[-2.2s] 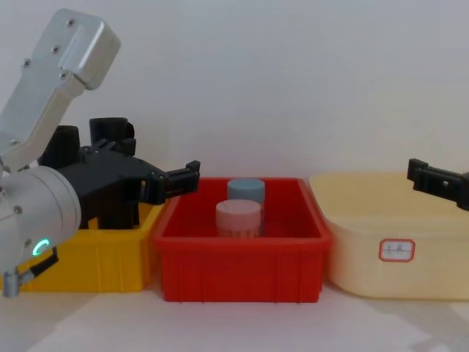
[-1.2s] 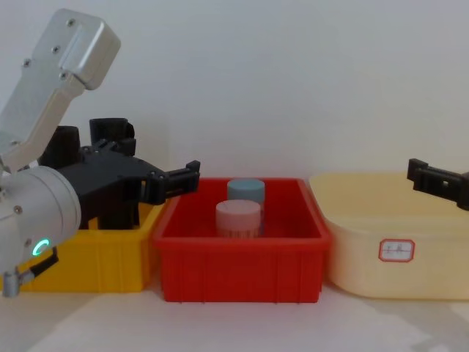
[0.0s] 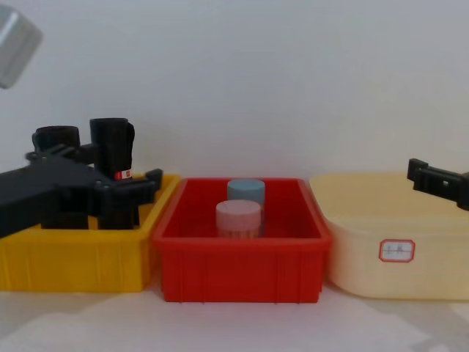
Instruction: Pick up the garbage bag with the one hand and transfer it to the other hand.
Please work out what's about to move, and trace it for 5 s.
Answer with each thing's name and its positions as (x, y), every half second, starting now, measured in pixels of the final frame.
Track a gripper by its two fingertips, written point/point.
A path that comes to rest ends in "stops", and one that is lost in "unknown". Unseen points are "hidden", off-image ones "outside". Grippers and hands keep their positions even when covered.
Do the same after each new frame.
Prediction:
black garbage bag roll: (63, 195) (63, 195) (63, 195) (63, 195) (63, 195) (64, 195) (67, 194) (80, 138) (94, 83) (141, 62) (202, 68)
left gripper: (158, 184)/(94, 153) (101, 167)/(30, 144) (64, 158)/(2, 142) (68, 163)/(7, 149) (87, 164)/(28, 152) (95, 162)/(49, 153) (94, 160)/(68, 154) (106, 98)/(81, 95) (118, 37)/(95, 36) (165, 10)/(144, 12) (228, 7)/(209, 10)
right gripper: (412, 170)/(465, 182) (412, 170)/(465, 182) (412, 170)/(465, 182) (412, 170)/(465, 182) (412, 170)/(465, 182) (412, 170)/(465, 182) (412, 170)/(465, 182) (400, 153)/(452, 153) (388, 137)/(439, 123) (366, 142)/(410, 120) (343, 150)/(386, 127)

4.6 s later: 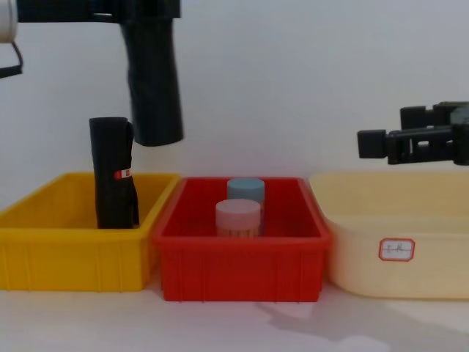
black garbage bag roll: (152, 60) (214, 70) (268, 77) (300, 83) (313, 91) (308, 93) (313, 95) (346, 94) (390, 88) (428, 77) (436, 87)
left gripper: (176, 7)/(155, 9) (241, 7)/(222, 10) (297, 7)/(279, 10) (334, 11)/(314, 14) (352, 20)/(332, 23) (358, 23)/(337, 27) (367, 23)/(332, 31) (373, 22)/(323, 36) (361, 14)/(305, 32) (301, 22)/(247, 39) (245, 67)/(203, 72)
right gripper: (361, 144)/(404, 121) (338, 152)/(381, 128) (319, 155)/(362, 131) (298, 146)/(336, 127) (273, 133)/(298, 126) (263, 127)/(281, 128) (276, 123)/(294, 125) (313, 120)/(334, 122) (360, 116)/(382, 118) (400, 102)/(424, 102) (410, 111)/(435, 109)

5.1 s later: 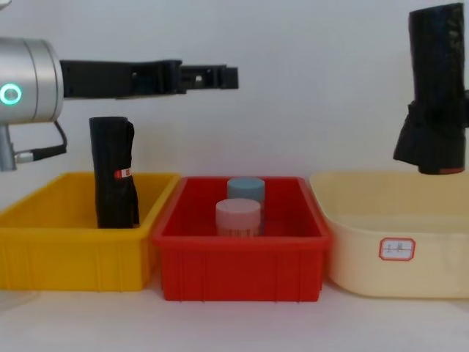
black garbage bag roll: (436, 90) (462, 232) (465, 246) stops
left gripper: (234, 78)/(195, 80) (216, 100)/(180, 100) (211, 106)/(176, 106) (207, 110)/(172, 109) (202, 112)/(168, 111) stops
right gripper: (410, 114)/(435, 112) (398, 127)/(444, 111) (395, 130)/(443, 113) (382, 150)/(429, 132) (352, 180)/(396, 157) (330, 166)/(372, 149) (307, 158)/(343, 145) (281, 163)/(307, 155) (253, 180)/(272, 175) (229, 198)/(241, 193) (216, 209)/(224, 205)

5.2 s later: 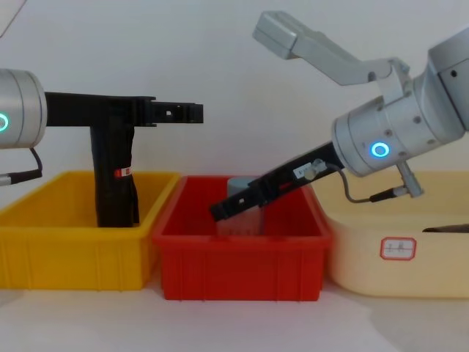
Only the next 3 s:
pink-lidded toothpick jar: (238, 238) (237, 237) (242, 224) (281, 168) (343, 119) (397, 186) (383, 235)
right gripper: (213, 213)/(221, 209) (213, 214)/(214, 216) (220, 200)/(218, 206) (261, 142)/(263, 144) (324, 76)/(337, 72) (386, 85)/(420, 77) (402, 95)/(443, 85)

